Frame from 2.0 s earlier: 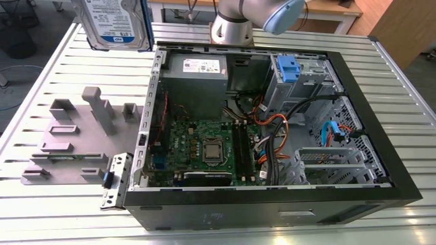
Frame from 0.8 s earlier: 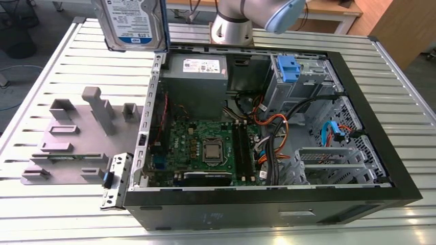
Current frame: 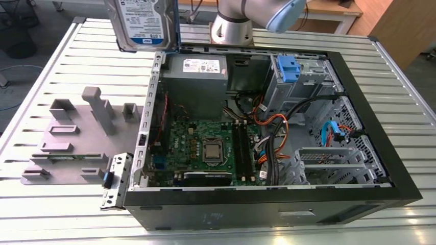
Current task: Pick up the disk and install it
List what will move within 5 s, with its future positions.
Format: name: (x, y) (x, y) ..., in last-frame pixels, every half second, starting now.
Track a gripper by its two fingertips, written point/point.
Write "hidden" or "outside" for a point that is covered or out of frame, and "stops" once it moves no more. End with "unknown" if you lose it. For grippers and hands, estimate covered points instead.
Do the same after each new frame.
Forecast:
hard disk in blue caddy: (142, 13) (149, 14) (156, 14) (164, 14) (172, 14) (181, 15) (190, 15) (200, 16) (211, 17) (219, 17) (228, 18)

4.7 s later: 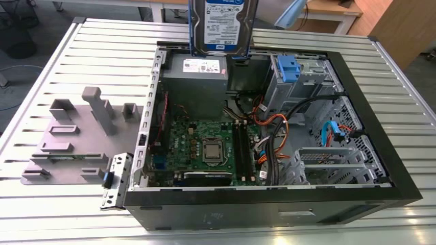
hard disk in blue caddy: (223, 18) (232, 19) (240, 20) (245, 21) (251, 22) (255, 23) stops

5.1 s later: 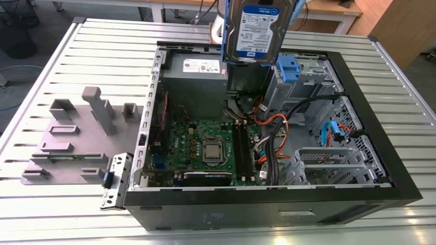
hard disk in blue caddy: (258, 24) (258, 27) (259, 30) (259, 33) (261, 38) (263, 43) (264, 49) (265, 51) (266, 54) (267, 56) (268, 59)
black two-finger gripper: (266, 4)/(264, 0) (267, 7)/(265, 1) (268, 9)/(266, 2) (269, 12)/(267, 3) (271, 17)/(268, 8) (273, 23)/(270, 14) (275, 29)/(272, 20) (276, 32)/(273, 22) (277, 34)/(274, 25) (277, 37)/(275, 27) (278, 40)/(276, 29)

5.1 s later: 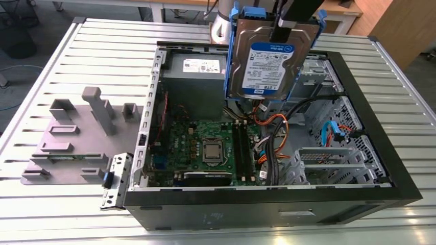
hard disk in blue caddy: (268, 59) (269, 62) (270, 65) (270, 68) (272, 74) (275, 82) (277, 91) (277, 93) (277, 95) (277, 97) (277, 99)
black two-finger gripper: (279, 40)/(276, 30) (280, 43)/(277, 33) (281, 47)/(278, 36) (282, 50)/(279, 39) (285, 56)/(282, 45) (288, 66)/(284, 54) (290, 75)/(287, 63) (290, 77)/(287, 65) (290, 79)/(287, 67) (290, 81)/(287, 69) (290, 84)/(287, 71)

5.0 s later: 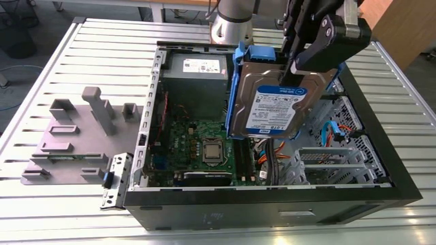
hard disk in blue caddy: (277, 99) (277, 101) (278, 104) (279, 107) (279, 108) (280, 109) (283, 110) (287, 110) (292, 111) (298, 111) (306, 112)
black two-finger gripper: (290, 84)/(287, 71) (290, 86)/(287, 73) (291, 90)/(288, 78) (292, 93)/(288, 81) (292, 95)/(289, 82) (293, 96)/(290, 83) (296, 97)/(293, 84) (301, 97)/(297, 84) (307, 98)/(303, 85) (315, 99)/(310, 86) (323, 99)/(318, 86)

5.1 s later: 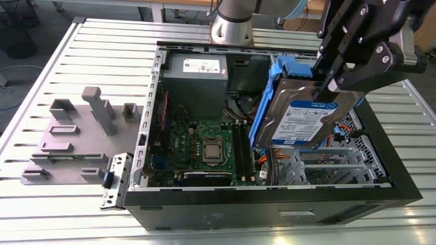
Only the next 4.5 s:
hard disk in blue caddy: (308, 112) (315, 112) (321, 114) (325, 117) (330, 119) (334, 121) (340, 122) (347, 123) (353, 124) (360, 125)
black two-finger gripper: (325, 99)/(320, 86) (333, 101)/(327, 88) (339, 102)/(334, 89) (344, 106)/(339, 93) (349, 109)/(343, 95) (354, 111)/(348, 98) (361, 113)/(355, 99) (368, 114)/(362, 100) (375, 115)/(369, 101) (382, 116)/(375, 102)

